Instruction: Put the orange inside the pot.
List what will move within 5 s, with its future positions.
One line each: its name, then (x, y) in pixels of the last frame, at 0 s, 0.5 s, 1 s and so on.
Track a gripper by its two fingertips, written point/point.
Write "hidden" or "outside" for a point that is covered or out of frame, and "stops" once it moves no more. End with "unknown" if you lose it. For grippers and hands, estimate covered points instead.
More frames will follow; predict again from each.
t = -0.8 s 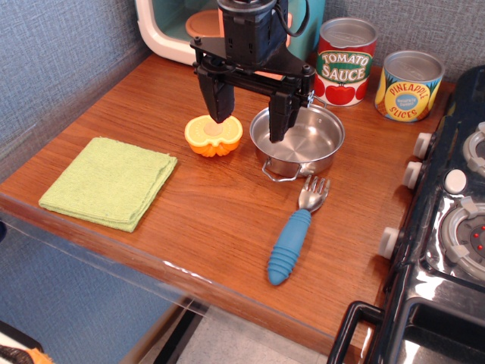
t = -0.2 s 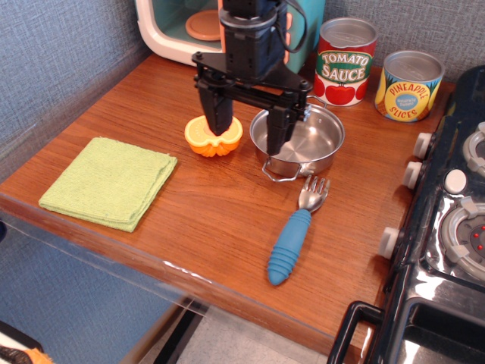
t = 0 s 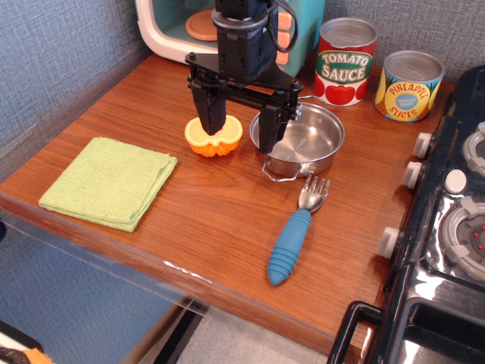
orange toy fruit half: (214, 136) (214, 136) (214, 136) (214, 136) (214, 136) (219, 138) (221, 138) (221, 138) (214, 136) (215, 131) (230, 114)
black robot gripper: (214, 133)/(266, 152) (200, 131)/(250, 149) (183, 121)/(230, 137) (168, 120)/(215, 133) (166, 124)/(211, 136) (182, 124)/(229, 132) (183, 118)/(232, 126) (180, 118)/(229, 127) (181, 138)/(230, 147) (186, 140)/(232, 148) (201, 122)/(244, 128)

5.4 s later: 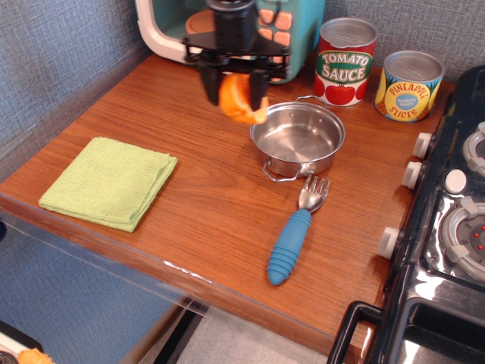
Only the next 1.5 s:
orange toy fruit half: (242, 98) (297, 113) (292, 132) (284, 137)
black robot gripper: (214, 105)/(255, 110) (269, 119)/(309, 125) (264, 124)/(312, 131) (248, 91)/(304, 102)

